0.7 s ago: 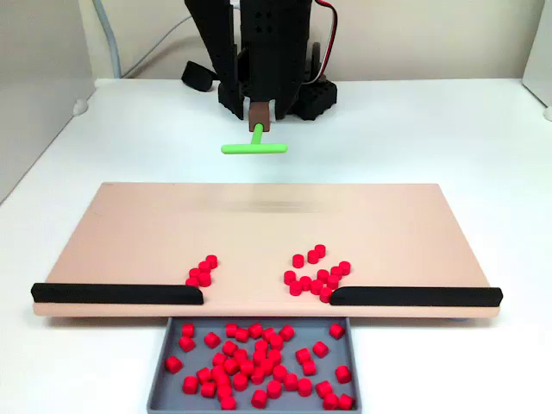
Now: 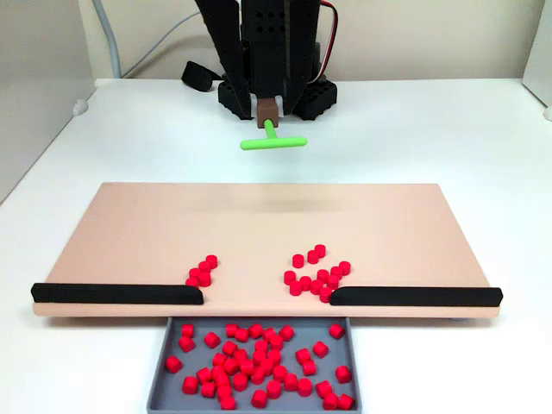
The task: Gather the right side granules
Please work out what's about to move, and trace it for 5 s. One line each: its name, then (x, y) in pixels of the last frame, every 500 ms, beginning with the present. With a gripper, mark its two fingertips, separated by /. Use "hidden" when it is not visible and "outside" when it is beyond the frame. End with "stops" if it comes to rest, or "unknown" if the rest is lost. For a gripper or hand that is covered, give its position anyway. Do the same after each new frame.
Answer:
green T-shaped pusher with brown handle: (271, 127) (267, 127) (262, 128) (256, 129) (242, 128) (182, 156) (141, 191) (129, 224) (129, 242) (137, 254) (147, 257)
gripper: (252, 114)/(268, 114) (250, 113)/(266, 113) (247, 113)/(262, 113) (245, 114)/(260, 115) (231, 114)/(247, 114) (152, 135)/(168, 133) (106, 181)/(117, 174) (79, 218)/(90, 209) (78, 243)/(89, 234) (95, 256)/(104, 247) (101, 259)/(110, 250)

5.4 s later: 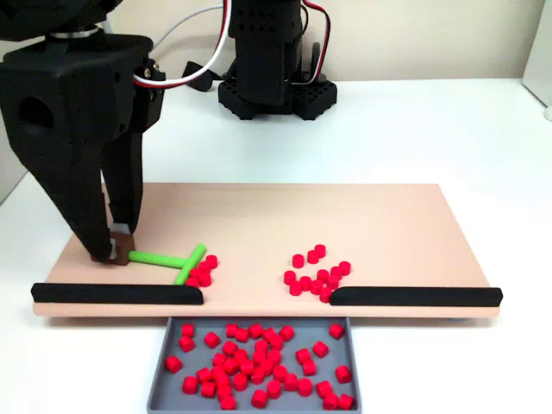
green T-shaped pusher with brown handle: (153, 258) (164, 260) (179, 262) (194, 264) (205, 265) (203, 244) (205, 192) (229, 147) (254, 102) (264, 97) (271, 97)
red cylindrical granule: (211, 261) (216, 261) (233, 262) (250, 263) (262, 264) stops
red cylindrical granule: (204, 268) (211, 269) (230, 270) (247, 271) (260, 272) stops
red cylindrical granule: (196, 275) (208, 276) (227, 277) (245, 279) (259, 279) stops
red cylindrical granule: (204, 279) (215, 283) (230, 285) (243, 286) (257, 288) stops
red cylindrical granule: (192, 285) (204, 286) (222, 291) (227, 295) stops
gripper: (107, 261)/(115, 251) (120, 264)/(129, 253) (137, 267)/(143, 257) (155, 270)/(161, 259) (169, 272)/(175, 261) (172, 266)/(177, 256) (129, 169)/(140, 162) (215, 98)/(231, 97) (241, 94)/(257, 94) (254, 83)/(271, 84) (262, 83)/(277, 84)

